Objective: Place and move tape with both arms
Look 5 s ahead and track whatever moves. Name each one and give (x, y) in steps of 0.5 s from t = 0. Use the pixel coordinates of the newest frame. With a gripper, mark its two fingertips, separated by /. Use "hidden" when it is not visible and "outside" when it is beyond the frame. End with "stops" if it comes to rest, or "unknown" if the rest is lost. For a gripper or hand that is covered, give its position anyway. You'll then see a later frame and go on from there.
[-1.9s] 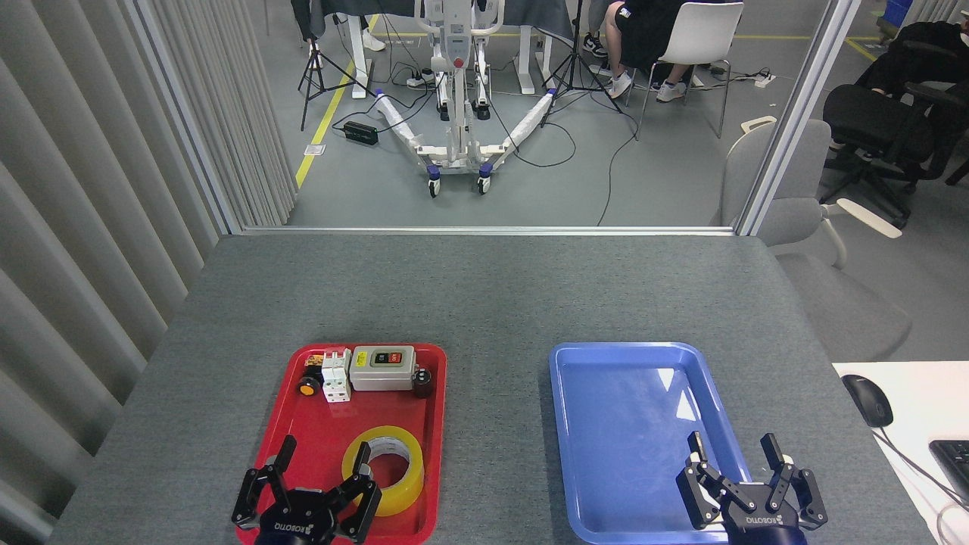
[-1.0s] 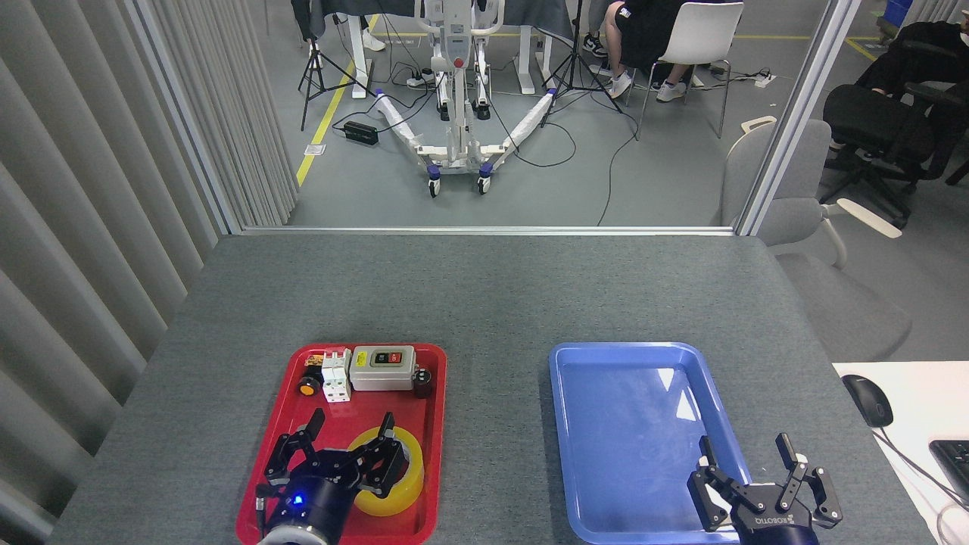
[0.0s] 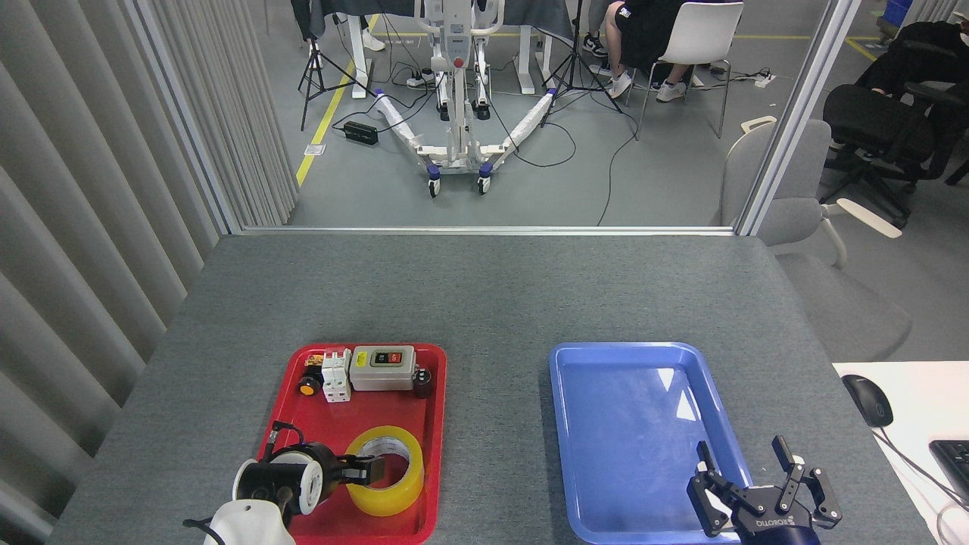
yellow tape roll: (383, 471) (383, 471) (371, 471) (398, 452) (438, 427) (497, 470) (530, 498) (526, 502) (521, 504) (515, 504) (509, 505)
robot's left gripper: (308, 458)/(369, 458) (310, 466)/(358, 467) (337, 468)/(342, 468) (373, 446)/(373, 446) (447, 433)/(447, 433) (533, 492)/(533, 492) (538, 503)/(538, 503) (532, 508)/(532, 508) (527, 510)/(527, 510) (525, 511)/(525, 511) (514, 511)/(516, 509)
robot's right gripper: (777, 439)/(705, 444) (777, 440)/(704, 444) (771, 439)/(699, 445) (787, 437)/(712, 438) (780, 436)/(706, 437) (740, 392)/(676, 406) (648, 401)/(620, 451) (600, 425)/(582, 487) (558, 436)/(542, 494) (515, 441)/(504, 473) (503, 457)/(498, 473)

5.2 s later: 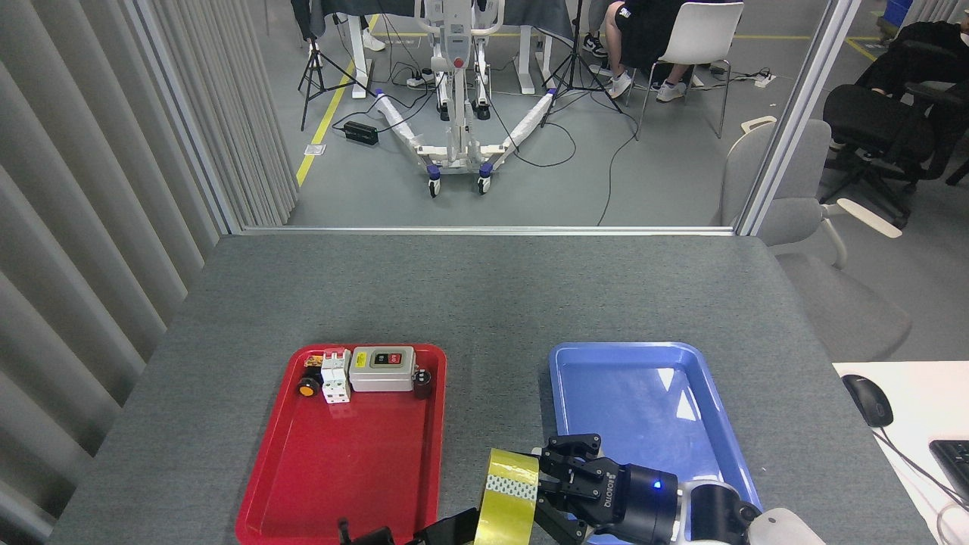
yellow tape roll: (507, 506) (511, 498) (615, 413) (681, 398) (672, 403) (659, 403) (642, 409) stops
robot's left gripper: (494, 517)/(503, 508) (482, 512)/(490, 508) (397, 450)/(413, 443) (279, 415)/(347, 409) (305, 432)/(374, 427) (311, 431)/(379, 434) (306, 431)/(374, 436) (295, 432)/(364, 435) (288, 432)/(357, 433) stops
robot's right gripper: (504, 458)/(499, 475) (506, 459)/(500, 475) (641, 381)/(630, 386) (719, 405)/(702, 401) (710, 411)/(692, 406) (699, 413)/(679, 407) (685, 412)/(663, 405) (690, 392)/(643, 380) (729, 354)/(668, 357) (740, 412)/(674, 419) (766, 446)/(698, 448)

